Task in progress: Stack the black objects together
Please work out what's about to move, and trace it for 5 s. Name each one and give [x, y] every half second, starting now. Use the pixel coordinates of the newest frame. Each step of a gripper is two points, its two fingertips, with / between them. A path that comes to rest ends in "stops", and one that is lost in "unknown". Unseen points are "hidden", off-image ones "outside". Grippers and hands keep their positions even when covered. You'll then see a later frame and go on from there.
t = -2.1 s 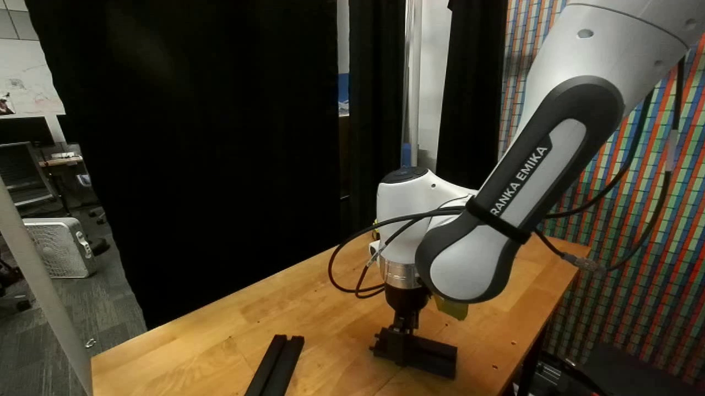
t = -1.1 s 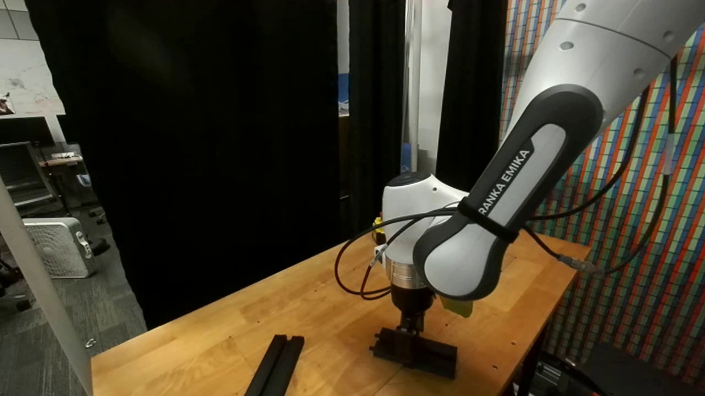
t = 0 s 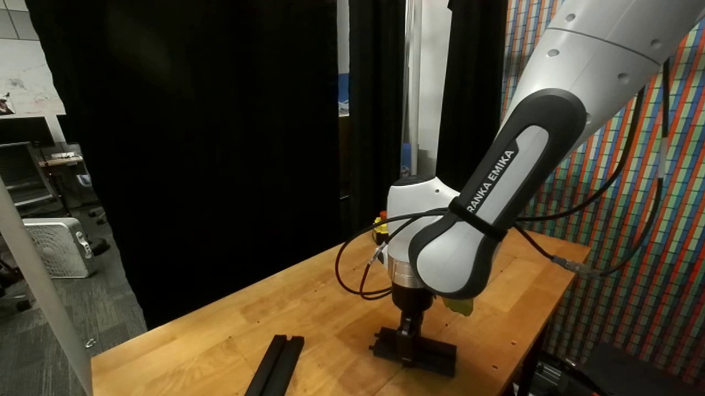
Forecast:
black grooved rail: [414, 352] [419, 330] [427, 280] [437, 259] [437, 255] [436, 256] [435, 258] [436, 261] stops
gripper: [414, 340]/[409, 364] [417, 321]/[416, 343] [424, 274]/[426, 290] [432, 251]/[442, 263] [428, 254]/[444, 263] [422, 252]/[440, 262] [427, 256]/[445, 265] [429, 259]/[447, 269] stops

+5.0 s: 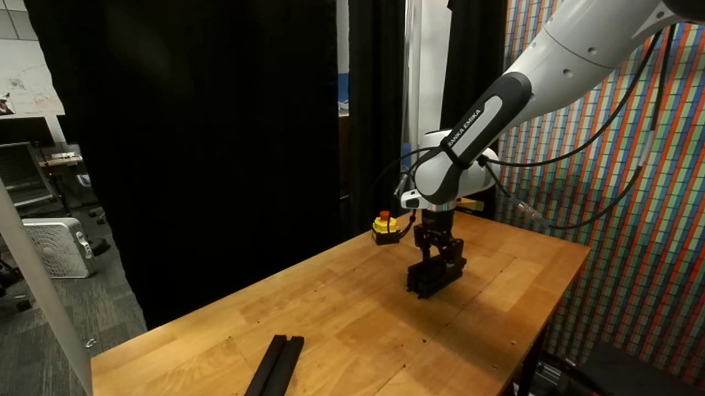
gripper: [428, 264]/[447, 273] [427, 263]/[445, 273] [427, 263]/[445, 273] [427, 263]/[445, 273] [427, 263]/[446, 273] [425, 260]/[450, 273] [422, 257]/[447, 270] [404, 255]/[427, 268] [371, 282]/[384, 301] [341, 317]/[332, 344] [319, 346]/[289, 375]

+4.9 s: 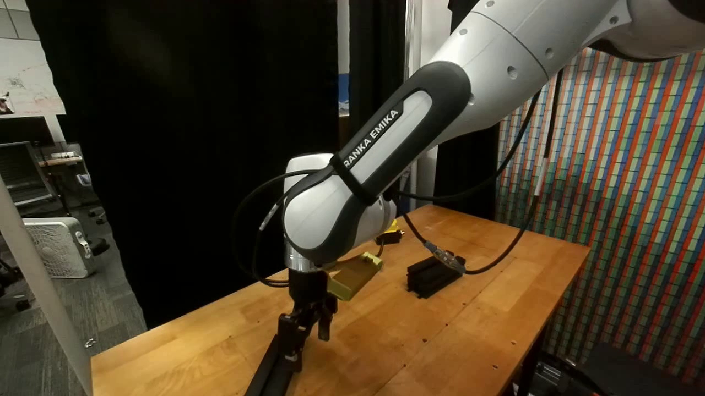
gripper: [323, 339]/[298, 368] [308, 359]/[267, 381] [291, 351]/[244, 358] [286, 358]/[239, 354] [287, 356]/[245, 341] [308, 358]/[272, 343] [293, 369]/[247, 367] [302, 367]/[256, 370] [298, 364]/[253, 364] [300, 364]/[256, 362] [303, 360]/[260, 356]

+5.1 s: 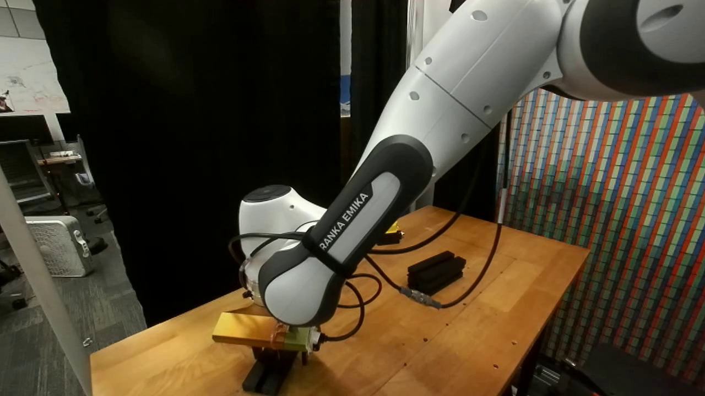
black grooved rail: [274, 364] [275, 364] [275, 364] [275, 364] [275, 364] [283, 361] [307, 327] [333, 291] [359, 256] [382, 242] [402, 243]
gripper: [303, 360]/[260, 356] [307, 358]/[263, 354] [303, 354]/[260, 349] [303, 355]/[260, 350] [303, 359]/[260, 354] [302, 357]/[271, 354] [315, 344]/[285, 342] [346, 296]/[320, 291] [372, 257]/[350, 249] [392, 247]/[371, 239] [416, 251]/[396, 242]

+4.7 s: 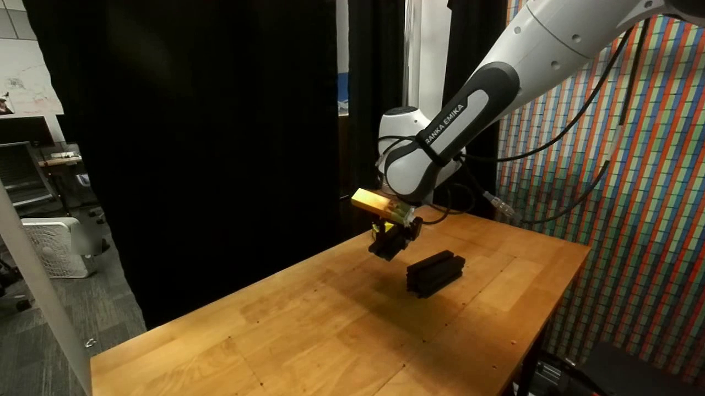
black grooved rail: [393, 240] [410, 245] [426, 251] [433, 254] [433, 254] [433, 255] stops
gripper: [404, 247]/[383, 239] [424, 255]/[404, 245] [435, 259]/[415, 249] [442, 263]/[421, 252] [442, 263]/[422, 252] [443, 265]/[423, 253] [443, 267]/[424, 256] [444, 268]/[424, 257] [444, 268]/[425, 257] [445, 268]/[426, 257] [451, 272]/[424, 257]

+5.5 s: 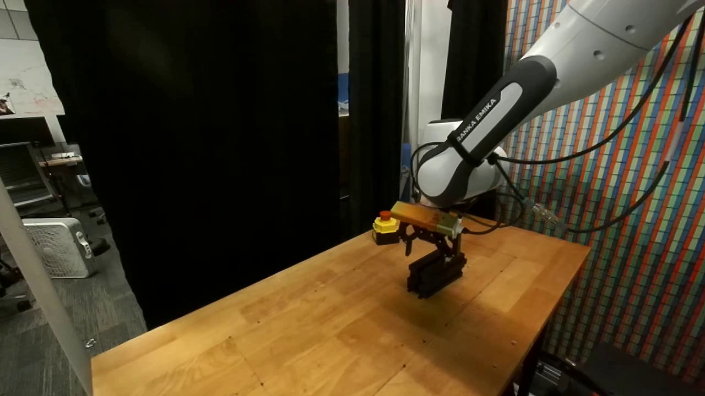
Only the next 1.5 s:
gripper: [442, 266]/[410, 255] [473, 242]/[433, 240] [539, 216]/[499, 223] [581, 205]/[561, 221]

